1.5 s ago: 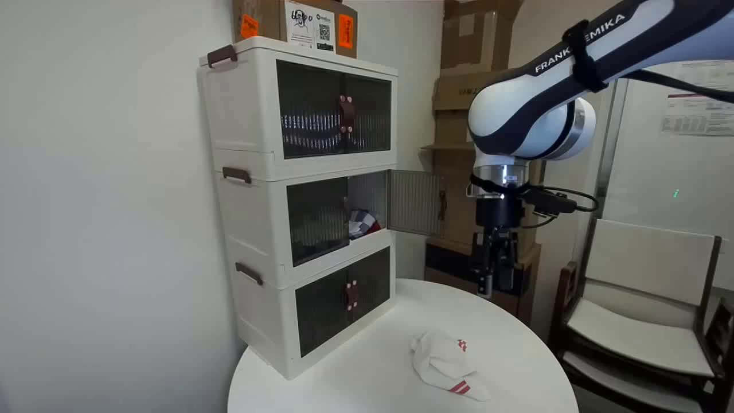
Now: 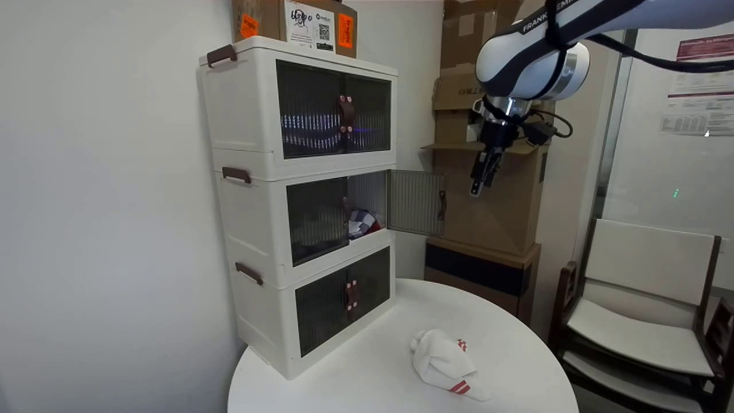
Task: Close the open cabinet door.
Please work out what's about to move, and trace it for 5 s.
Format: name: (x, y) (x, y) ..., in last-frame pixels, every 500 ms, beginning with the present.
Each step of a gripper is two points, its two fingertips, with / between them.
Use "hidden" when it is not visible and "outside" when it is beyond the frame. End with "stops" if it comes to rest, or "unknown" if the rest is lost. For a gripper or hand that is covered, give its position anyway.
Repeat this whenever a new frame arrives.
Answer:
ribbed translucent cabinet door: (417, 203) (417, 203) (417, 203) (417, 203) (413, 205) (401, 208) (389, 209) (379, 208) (372, 207) stops
gripper: (487, 186)/(475, 195) (474, 172)/(465, 181) (460, 174)/(451, 183) (443, 180)/(434, 189) (422, 189)/(415, 196) (405, 192)/(401, 198) (394, 203)/(393, 208) (381, 198)/(376, 204) (365, 198)/(358, 207) (356, 202)/(350, 212) (357, 203)/(351, 213)

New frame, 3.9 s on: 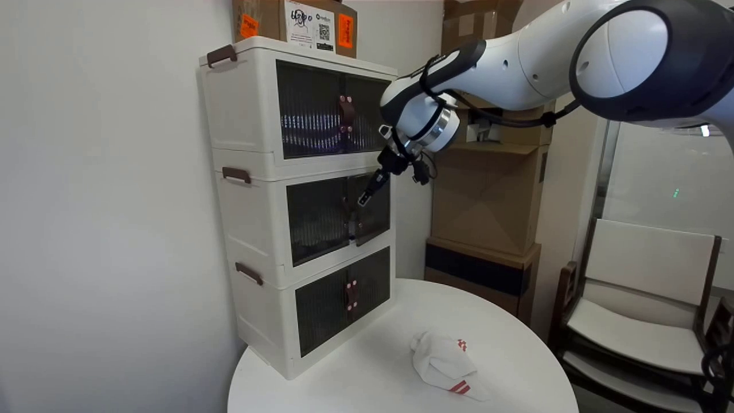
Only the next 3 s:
gripper: (369, 196)/(362, 205) (357, 202)/(350, 212) (356, 202)/(350, 213) (378, 212)/(370, 217) (420, 212)/(404, 216) (442, 242)/(419, 248) (468, 249)/(444, 262)

